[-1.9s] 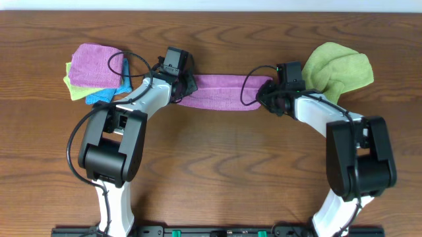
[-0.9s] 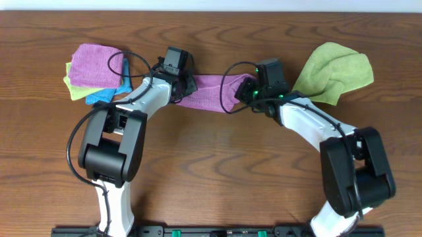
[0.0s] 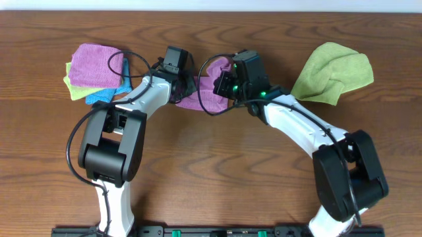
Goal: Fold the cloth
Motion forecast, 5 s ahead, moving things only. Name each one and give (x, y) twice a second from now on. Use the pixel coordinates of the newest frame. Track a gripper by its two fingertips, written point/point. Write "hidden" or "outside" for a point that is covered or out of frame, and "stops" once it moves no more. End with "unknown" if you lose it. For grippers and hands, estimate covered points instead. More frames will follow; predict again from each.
purple cloth: (204, 88) (202, 88) (198, 90) stops
left gripper: (193, 90)/(189, 93) (193, 78)/(185, 88) (181, 63)/(170, 75) (175, 62)/(163, 75) (169, 61)/(155, 75) (165, 61)/(149, 75) (165, 61)/(149, 75) (162, 56)/(137, 71) (165, 64)/(129, 88) (164, 85)/(123, 118) (170, 97)/(141, 134)
right gripper: (217, 82)/(216, 87) (215, 81)/(214, 86) (206, 81)/(206, 86) (197, 81)/(197, 86) (188, 81)/(188, 86) (179, 81)/(179, 86) (175, 78)/(174, 94) (263, 74)/(266, 94) (299, 148)/(301, 175) (310, 156)/(307, 188) (316, 155)/(310, 186)

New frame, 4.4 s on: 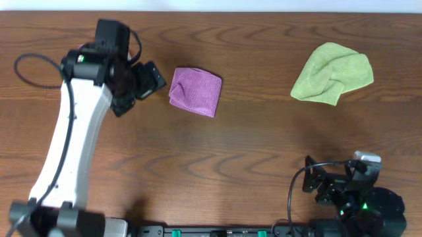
purple cloth: (196, 92) (196, 92) (196, 92) (196, 92) (196, 92) (197, 89) (192, 83) (159, 61) (130, 49) (118, 46) (112, 50)
left gripper: (163, 82)/(119, 114) (169, 98)/(139, 135) (174, 93)/(150, 129) (179, 88)/(160, 124) (184, 86)/(169, 119) (182, 87)/(174, 105) (176, 80)/(172, 87) (151, 49)/(148, 55) (123, 38)/(120, 43) (109, 37)/(106, 41) (100, 42)/(98, 47)
right gripper: (308, 157)/(306, 189) (316, 154)/(311, 186) (314, 159)/(309, 190) (313, 164)/(308, 194) (312, 167)/(307, 197) stops

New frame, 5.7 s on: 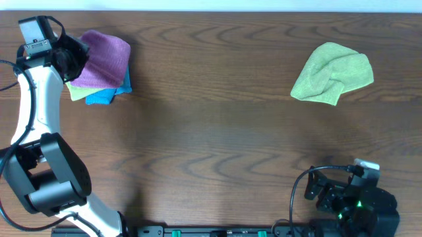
purple cloth: (104, 56) (98, 61) (94, 65) (92, 68) stops
left gripper: (88, 49)/(86, 54) (82, 55)/(80, 60) (78, 56)/(71, 66) (79, 47)/(62, 72) (80, 38)/(53, 78) (95, 63)/(84, 101) (110, 95)/(114, 129) (126, 142)/(132, 171) (137, 154)/(140, 180) (139, 159)/(141, 183) (141, 164)/(142, 186)

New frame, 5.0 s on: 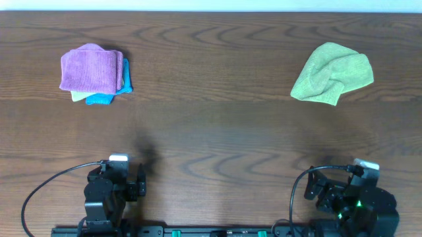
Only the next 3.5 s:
right gripper: (312, 167)/(307, 197) (311, 167)/(307, 196) (310, 153)/(304, 183) (301, 153)/(298, 183) (292, 158)/(292, 187) stops

